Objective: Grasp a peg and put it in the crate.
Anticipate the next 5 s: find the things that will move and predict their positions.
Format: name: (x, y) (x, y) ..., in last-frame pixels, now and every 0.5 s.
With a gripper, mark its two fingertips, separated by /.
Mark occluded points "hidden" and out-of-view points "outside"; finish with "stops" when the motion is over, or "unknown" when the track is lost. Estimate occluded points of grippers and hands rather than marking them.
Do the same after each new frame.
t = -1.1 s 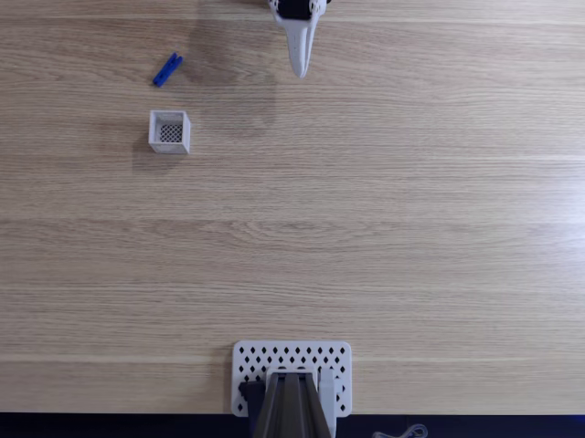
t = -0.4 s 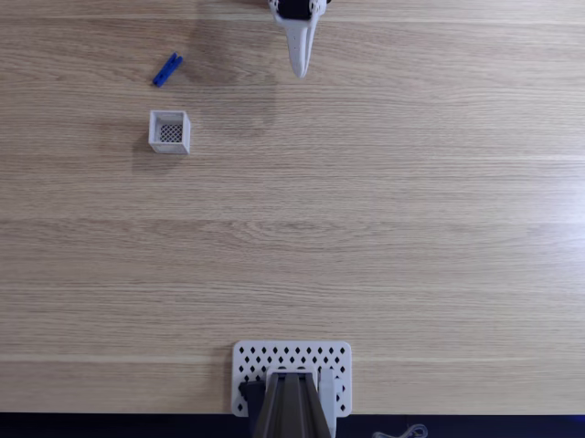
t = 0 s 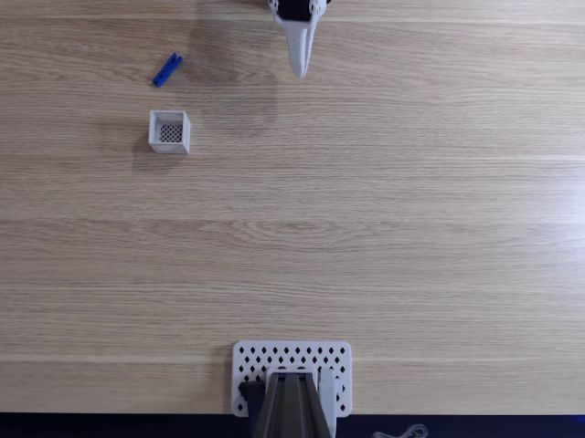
blue clothes peg: (167, 69) (167, 69) (167, 69) (167, 69) (167, 69) (161, 67) (146, 66) (148, 89) (159, 110) (154, 123) (157, 130)
gripper: (305, 67)/(305, 67) (288, 66)/(288, 66) (186, 74)/(186, 74) (155, 66)/(156, 66) (162, 69)/(175, 82) (157, 64)/(164, 69) (152, 64)/(155, 67) (133, 87)/(137, 89) (168, 108)/(172, 111) (164, 122)/(167, 124) (161, 129)/(170, 135)

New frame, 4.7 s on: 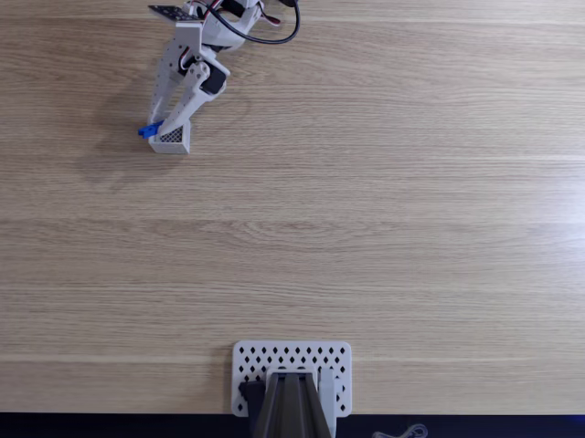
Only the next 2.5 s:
blue clothes peg: (152, 130) (160, 130) (166, 130) stops
gripper: (161, 127)/(165, 130) (160, 130)/(176, 139) (180, 118)/(180, 118) (273, 100)/(273, 100) (313, 66)/(313, 66) (310, 68)/(310, 68)

